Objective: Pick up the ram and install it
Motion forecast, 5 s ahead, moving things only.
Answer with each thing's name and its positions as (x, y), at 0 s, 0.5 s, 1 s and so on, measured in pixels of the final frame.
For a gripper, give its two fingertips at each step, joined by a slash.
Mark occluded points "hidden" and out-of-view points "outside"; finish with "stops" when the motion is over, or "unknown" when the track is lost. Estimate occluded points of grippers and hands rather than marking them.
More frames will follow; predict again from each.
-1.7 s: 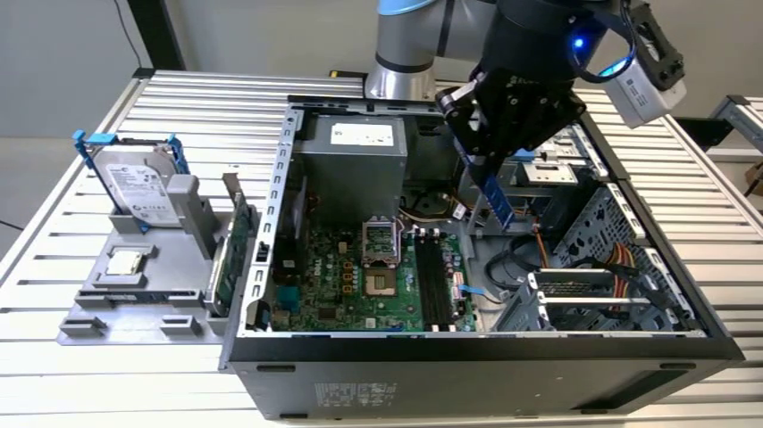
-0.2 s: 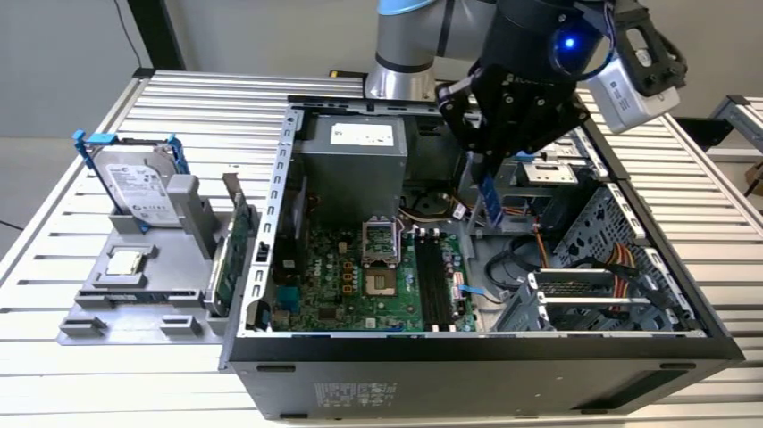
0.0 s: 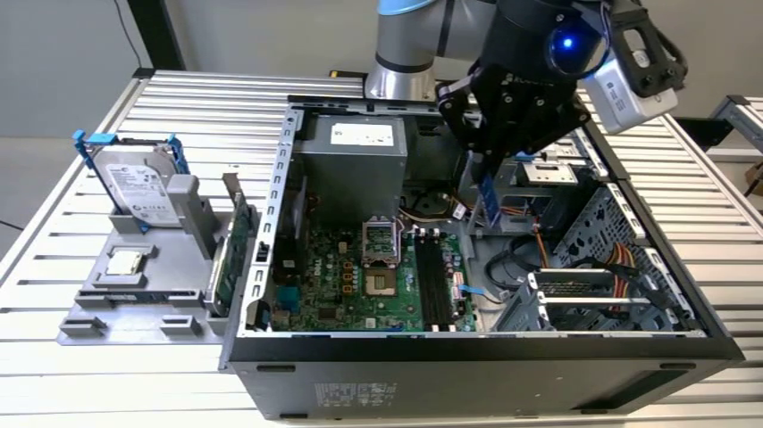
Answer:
blue RAM stick: (483, 184) (484, 184) (486, 186) (489, 188) (489, 188) (489, 188) (487, 192) (486, 198) (483, 204) (482, 210) (480, 215)
gripper: (481, 177)/(481, 177) (482, 177)/(482, 177) (487, 179)/(487, 179) (489, 183)/(489, 183) (489, 183)/(489, 183) (489, 183)/(489, 183) (488, 187)/(488, 187) (485, 193)/(485, 193) (483, 199)/(483, 199) (481, 204)/(481, 204) (479, 210)/(479, 210)

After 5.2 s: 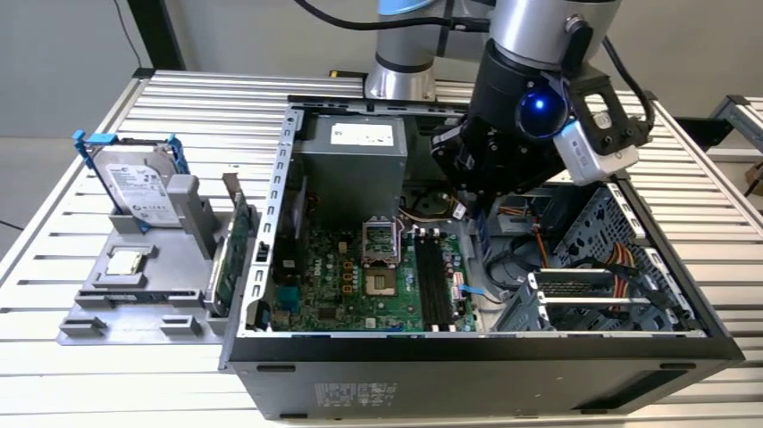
blue RAM stick: (479, 218) (477, 222) (475, 228) (472, 233) (469, 237) (468, 242) (466, 246) (465, 250) (463, 254) (461, 257) (459, 261)
gripper: (478, 212)/(478, 212) (476, 218)/(476, 218) (473, 223)/(473, 223) (472, 227)/(472, 227) (470, 232)/(470, 232) (468, 236)/(468, 236) (466, 241)/(466, 241) (464, 246)/(464, 246) (463, 250)/(463, 250) (461, 255)/(461, 255) (460, 258)/(460, 258)

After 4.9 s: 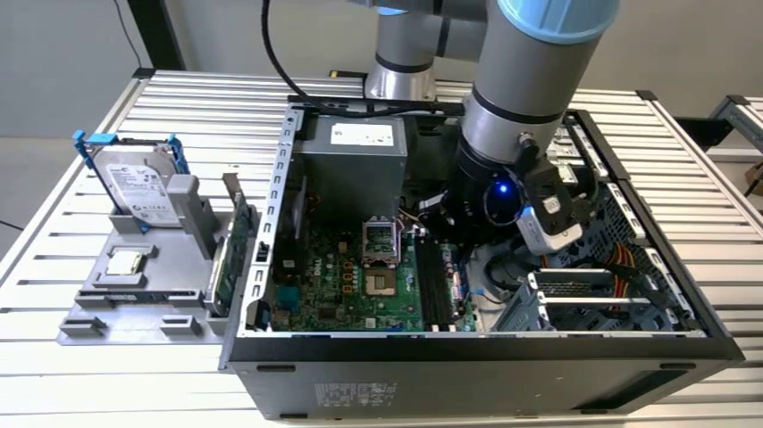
blue RAM stick: (459, 260) (457, 264) (455, 267) (453, 269) (451, 271) (450, 273) stops
gripper: (460, 257)/(460, 257) (458, 261)/(458, 261) (455, 264)/(455, 264) (453, 268)/(453, 268) (451, 270)/(451, 270) (449, 271)/(449, 271) stops

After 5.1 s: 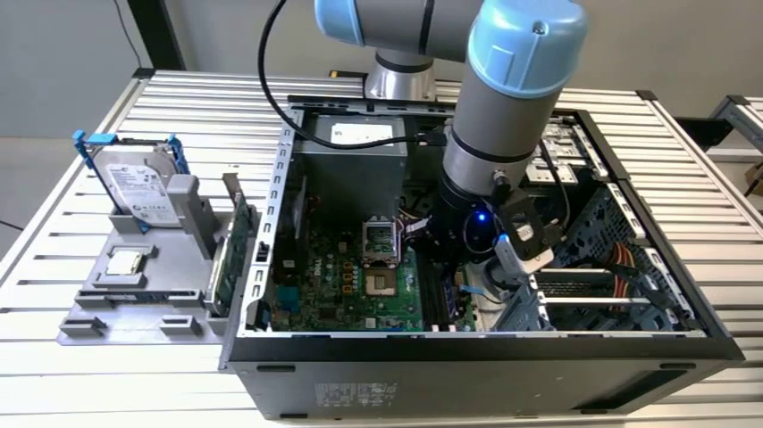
gripper: (446, 274)/(446, 274) (446, 274)/(446, 274) (446, 275)/(446, 275) (446, 275)/(446, 275) (445, 277)/(445, 277) (445, 277)/(445, 277) (478, 272)/(414, 271) (480, 268)/(415, 268) (484, 261)/(417, 261) (486, 256)/(418, 255) (453, 261)/(448, 261)

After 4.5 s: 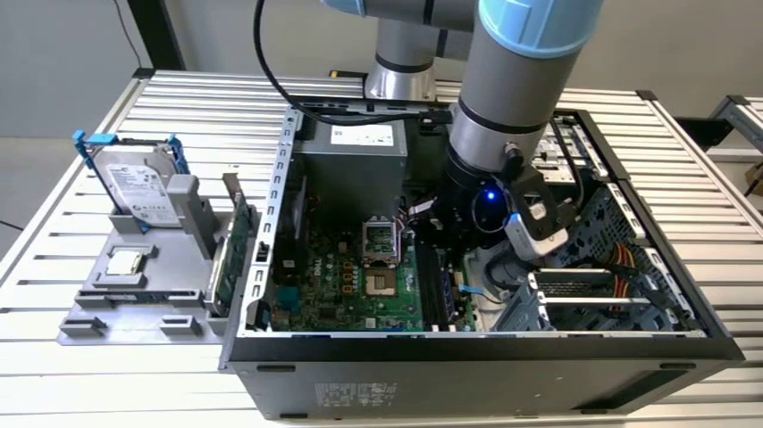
gripper: (486, 256)/(418, 255) (453, 261)/(448, 261) stops

